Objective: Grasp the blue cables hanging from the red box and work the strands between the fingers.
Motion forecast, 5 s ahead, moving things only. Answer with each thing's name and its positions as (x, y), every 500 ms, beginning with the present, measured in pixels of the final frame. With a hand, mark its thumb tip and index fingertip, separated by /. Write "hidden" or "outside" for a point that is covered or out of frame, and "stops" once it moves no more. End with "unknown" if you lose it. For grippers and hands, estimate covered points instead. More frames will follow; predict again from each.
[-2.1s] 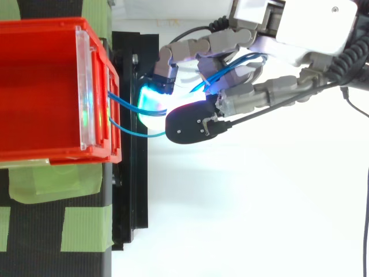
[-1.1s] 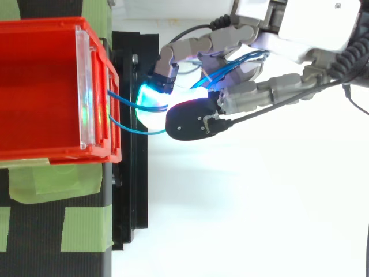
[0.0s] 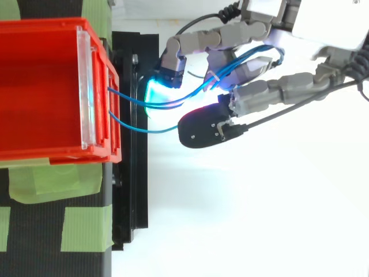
blue cable bundle: (194, 91) (194, 91) (188, 80) (190, 77) (191, 74) (193, 73) (194, 81) (196, 87) (196, 88) (197, 84) (197, 83)
grey robot hand: (180, 131)/(155, 121) (201, 156)/(163, 123) (194, 119)/(170, 93) (190, 112)/(170, 90) (186, 105)/(170, 87) (183, 101)/(169, 87) (183, 113)/(167, 98) (180, 118)/(164, 105) (179, 118)/(163, 106) (178, 110)/(159, 103) (179, 108)/(154, 102)

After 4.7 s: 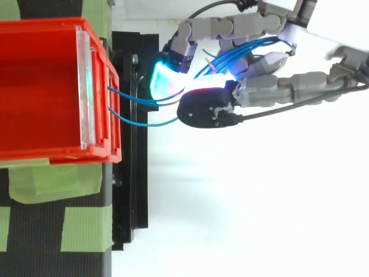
blue cable bundle: (197, 83) (197, 83) (196, 85) (194, 90) (194, 86) (195, 72) (195, 69) (193, 68) (193, 74) (193, 93) (192, 101)
grey robot hand: (178, 107)/(157, 102) (179, 109)/(153, 102) (185, 118)/(155, 105) (202, 152)/(164, 116) (197, 142)/(168, 112) (195, 120)/(169, 92) (188, 110)/(167, 83) (180, 97)/(165, 79) (181, 102)/(162, 84) (185, 120)/(163, 108) (185, 128)/(164, 117)

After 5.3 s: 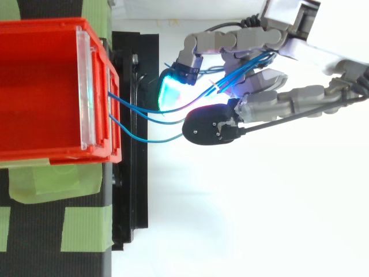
blue cable bundle: (192, 99) (192, 95) (192, 96) (191, 91) (192, 80) (195, 75) (195, 83) (196, 86) (193, 87) stops
grey robot hand: (184, 126)/(165, 115) (182, 121)/(163, 111) (186, 123)/(170, 118) (177, 114)/(164, 111) (164, 101)/(149, 95) (164, 99)/(146, 90) (177, 110)/(158, 100) (181, 114)/(162, 104) (187, 124)/(160, 102) (186, 123)/(163, 100) (183, 117)/(167, 98)

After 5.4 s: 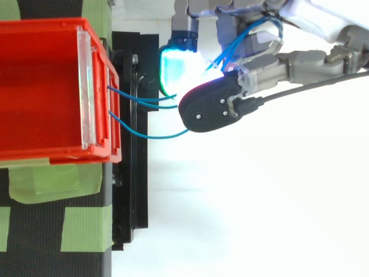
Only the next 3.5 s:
blue cable bundle: (193, 84) (193, 84) (194, 88) (194, 91) stops
grey robot hand: (180, 113)/(171, 97) (175, 113)/(175, 97) (177, 120)/(177, 103) (181, 123)/(182, 105) (184, 125)/(185, 107) stops

